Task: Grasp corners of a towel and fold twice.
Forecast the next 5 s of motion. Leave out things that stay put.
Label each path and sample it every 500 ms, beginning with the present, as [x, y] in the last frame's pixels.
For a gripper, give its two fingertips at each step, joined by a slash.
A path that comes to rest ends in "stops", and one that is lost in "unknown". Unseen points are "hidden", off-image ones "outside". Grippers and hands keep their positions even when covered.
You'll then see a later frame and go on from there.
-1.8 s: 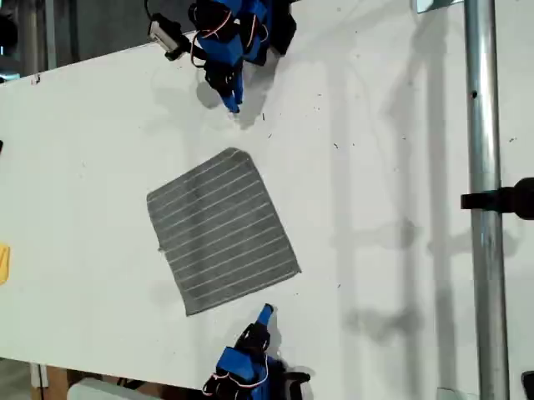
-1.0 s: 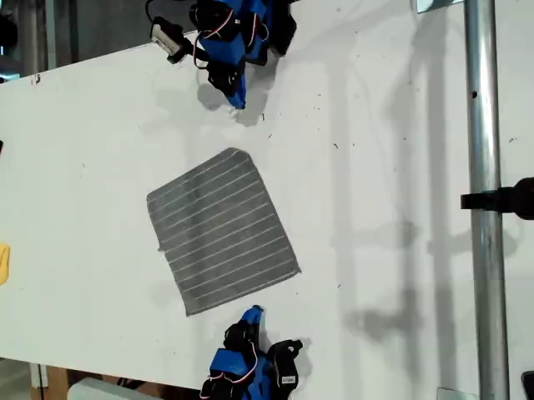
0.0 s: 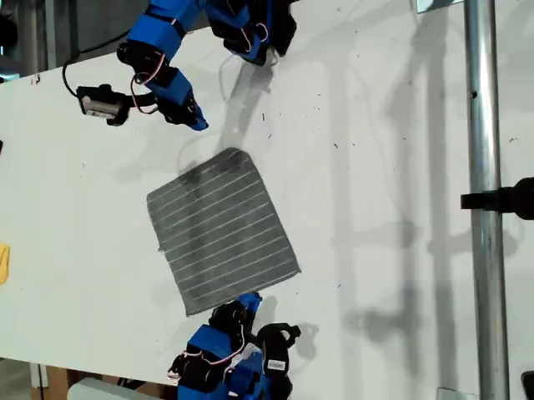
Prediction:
gray striped towel: [222, 233] [222, 233] [222, 233] [222, 233] [220, 232] [219, 232] [219, 232] [219, 232] [224, 231] [234, 228] [245, 225]
robot's left gripper: [254, 289]/[254, 289] [262, 282]/[262, 282] [265, 286]/[265, 286] [265, 289]/[265, 289] [266, 289]/[266, 289] [266, 289]/[266, 289] [264, 275]/[258, 294] [267, 257]/[262, 276] [281, 252]/[276, 274] [283, 249]/[282, 250] [286, 260]/[285, 261]
robot's right gripper: [200, 120]/[200, 120] [186, 126]/[195, 147] [204, 136]/[218, 154] [222, 149]/[236, 163] [226, 151]/[235, 160] [225, 155]/[225, 155] [228, 158]/[228, 158] [229, 157]/[229, 158] [231, 158]/[231, 158] [233, 159]/[234, 159] [243, 155]/[243, 155]

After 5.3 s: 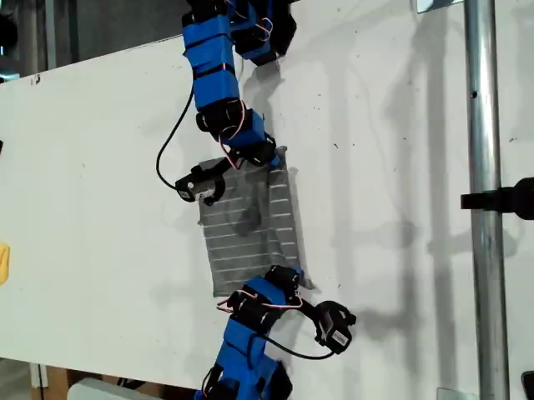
gray striped towel: [250, 223] [243, 222] [220, 221] [222, 218] [223, 219] [222, 215] [221, 209] [219, 203] [219, 202] [219, 203] [220, 208]
robot's left gripper: [299, 274]/[299, 275] [265, 279]/[265, 280] [216, 274]/[216, 274] [233, 277]/[233, 277] [246, 275]/[245, 276] [241, 285]/[238, 310] [240, 303]/[238, 330] [249, 325]/[252, 348] [269, 308]/[269, 309] stops
robot's right gripper: [265, 153]/[266, 153] [230, 161]/[230, 161] [180, 157]/[180, 157] [206, 149]/[206, 150] [211, 148]/[211, 148] [208, 136]/[208, 136] [198, 115]/[200, 125] [178, 73]/[171, 99] [186, 95]/[183, 127] [201, 117]/[203, 147] [208, 148]/[215, 168]

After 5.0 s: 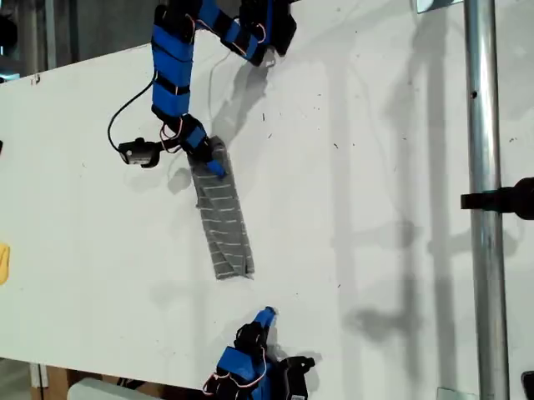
gray striped towel: [220, 208] [217, 192] [217, 191] [218, 192] [218, 192] [218, 192] [219, 192] [219, 190] [218, 184] [222, 193] [225, 201]
robot's right gripper: [208, 148]/[215, 168] [205, 135]/[205, 135] [209, 134]/[211, 143] [190, 115]/[196, 141] [184, 98]/[187, 132] [202, 109]/[208, 140] [207, 131]/[213, 158] [209, 137]/[209, 138] [193, 135]/[193, 136] [219, 179]/[220, 180] [160, 198]/[159, 214]

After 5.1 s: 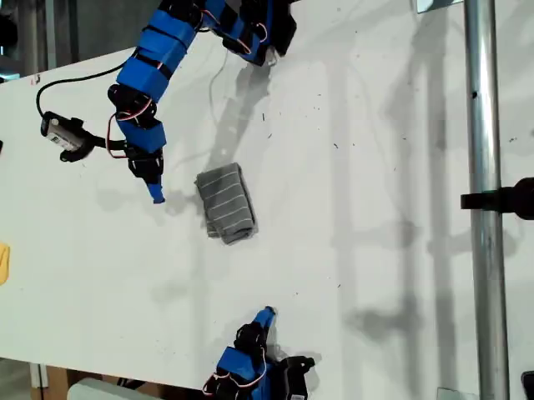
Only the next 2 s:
robot's right gripper: [156, 187]/[156, 195] [212, 106]/[212, 106] [233, 98]/[232, 99] stops

